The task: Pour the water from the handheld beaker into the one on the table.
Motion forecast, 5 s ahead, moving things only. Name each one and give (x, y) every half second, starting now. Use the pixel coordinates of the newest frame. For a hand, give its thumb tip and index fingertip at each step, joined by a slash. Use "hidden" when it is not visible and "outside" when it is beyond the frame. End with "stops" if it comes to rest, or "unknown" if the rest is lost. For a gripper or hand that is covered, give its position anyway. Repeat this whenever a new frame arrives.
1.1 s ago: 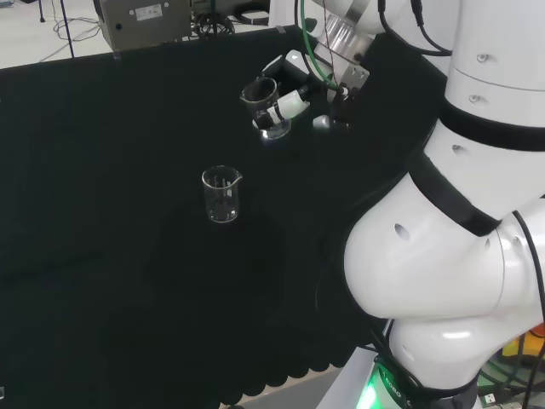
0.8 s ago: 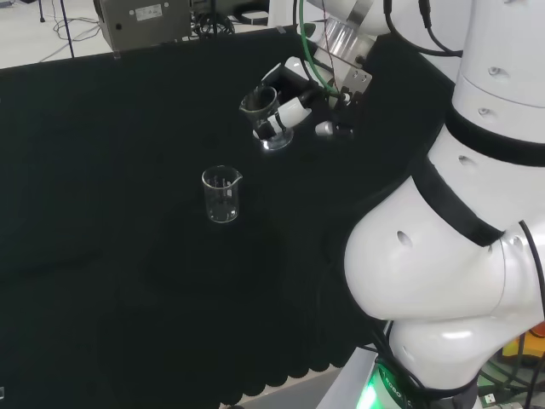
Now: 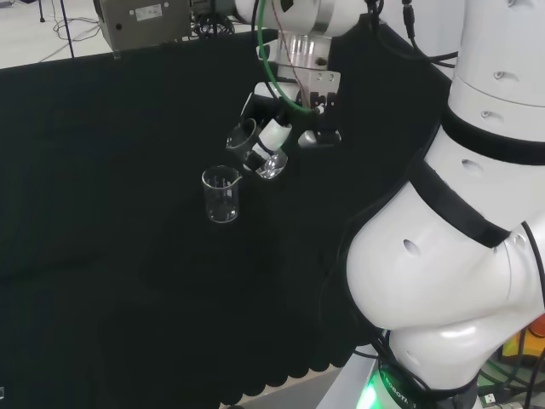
clear glass beaker: (256, 149) (255, 155) (255, 158) (257, 159) (254, 159) (251, 159) (250, 159) (249, 158) stops
white and black robot hand: (248, 166)/(239, 129) (247, 173)/(236, 137) (250, 176)/(236, 142) (253, 178)/(238, 145) (249, 180)/(235, 147) (247, 180)/(233, 148) (246, 180)/(232, 149) (245, 178)/(231, 149) stops

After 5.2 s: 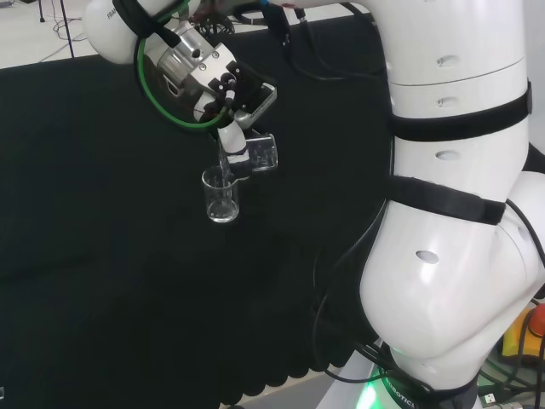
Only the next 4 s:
white and black robot hand: (244, 176)/(230, 147) (237, 176)/(224, 147) (237, 174)/(224, 146) (235, 175)/(222, 147) (234, 176)/(221, 148) (234, 177)/(221, 148) (235, 177)/(222, 147) (239, 174)/(224, 141) (243, 166)/(225, 130)

